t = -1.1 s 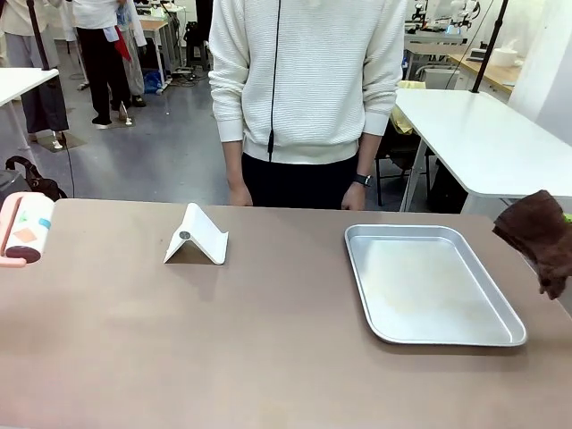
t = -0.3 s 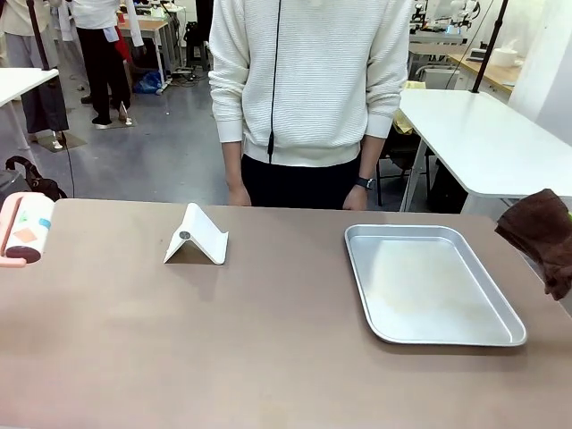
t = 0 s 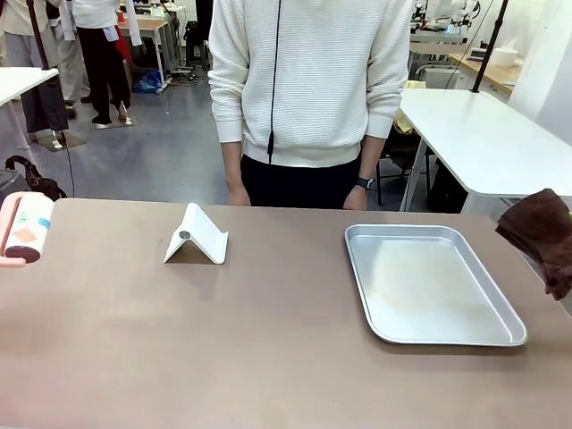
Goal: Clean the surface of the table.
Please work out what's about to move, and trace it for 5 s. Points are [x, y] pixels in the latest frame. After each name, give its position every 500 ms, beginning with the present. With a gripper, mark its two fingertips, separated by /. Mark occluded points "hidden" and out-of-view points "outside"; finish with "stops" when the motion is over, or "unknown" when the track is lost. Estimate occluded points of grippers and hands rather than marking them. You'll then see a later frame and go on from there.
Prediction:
pink lint roller with black handle: [4, 227] [4, 227] [18, 206] [112, 183] [166, 197] [191, 210] [196, 211] [204, 212] [211, 214] stops
brown cloth: [542, 237] [542, 237] [497, 214] [390, 200] [338, 234] [317, 263] [315, 265] [311, 263] [306, 260] stops
robot's left gripper: outside outside outside [78, 147]/[74, 157] [162, 168]/[154, 174] [177, 179]/[168, 184] [180, 182]/[172, 187] [194, 175]/[185, 178] [205, 181]/[196, 185] [207, 190]/[199, 193] [205, 189]/[197, 192]
robot's right gripper: [565, 224]/[570, 218] [565, 224]/[570, 218] [517, 204]/[521, 198] [392, 175]/[393, 170] [326, 224]/[324, 219] [313, 255]/[311, 251] [316, 254]/[314, 250] [305, 241]/[302, 238] [303, 248]/[300, 245] [303, 252]/[300, 249] [300, 254]/[297, 251]

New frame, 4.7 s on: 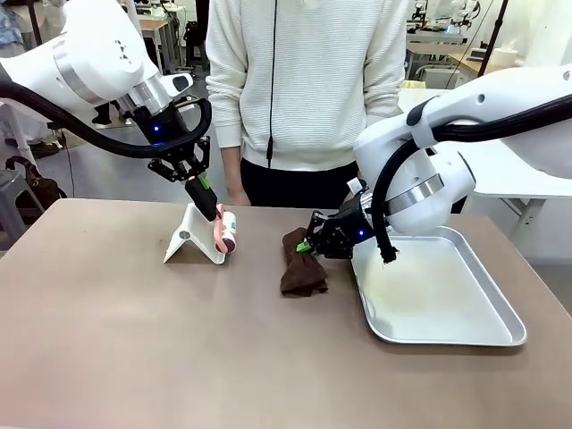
pink lint roller with black handle: [214, 216] [209, 215] [210, 220] [210, 221] [209, 221] [204, 222] stops
robot's left gripper: [208, 189]/[200, 192] [202, 190]/[194, 193] [202, 196]/[194, 199] [203, 196]/[195, 199] [209, 190]/[183, 200] [210, 186]/[178, 198] [208, 180]/[172, 194] [197, 168]/[160, 184] [141, 170]/[112, 201] [62, 194]/[65, 232] [23, 204]/[44, 240]
robot's right gripper: [301, 254]/[298, 251] [300, 254]/[297, 251] [300, 255]/[297, 252] [298, 255]/[295, 252] [311, 265]/[289, 241] [311, 265]/[288, 241] [313, 266]/[288, 239] [328, 254]/[304, 225] [373, 250]/[357, 212] [449, 249]/[453, 203] [500, 273]/[520, 230]

